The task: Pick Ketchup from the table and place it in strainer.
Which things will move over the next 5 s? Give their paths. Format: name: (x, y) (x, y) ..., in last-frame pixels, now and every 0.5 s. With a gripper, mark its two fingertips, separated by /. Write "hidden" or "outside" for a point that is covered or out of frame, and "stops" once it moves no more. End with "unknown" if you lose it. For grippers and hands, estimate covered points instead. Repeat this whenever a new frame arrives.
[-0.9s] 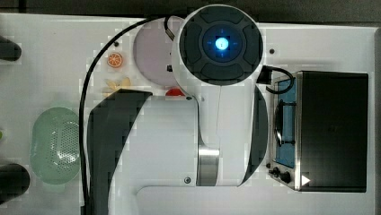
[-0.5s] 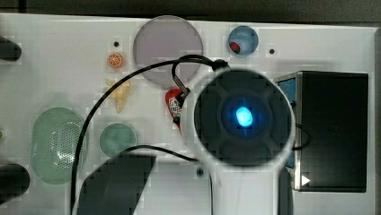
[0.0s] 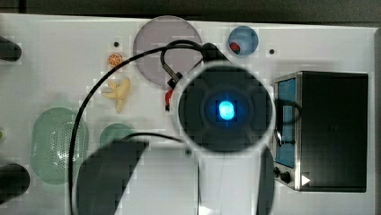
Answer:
red ketchup bottle: (178, 112) (178, 112) (178, 112) hidden (178, 112) (178, 112) (178, 111) (176, 107) (159, 108) (109, 123) (53, 143)
gripper: (214, 123)/(184, 92) (205, 113)/(176, 99) (201, 111)/(172, 108) (193, 110)/(167, 113) (196, 119)/(172, 122) (194, 119)/(171, 123) (191, 118)/(174, 120) (192, 119)/(173, 122) (178, 113)/(152, 117) (117, 132)/(93, 133) (59, 151)/(36, 151)

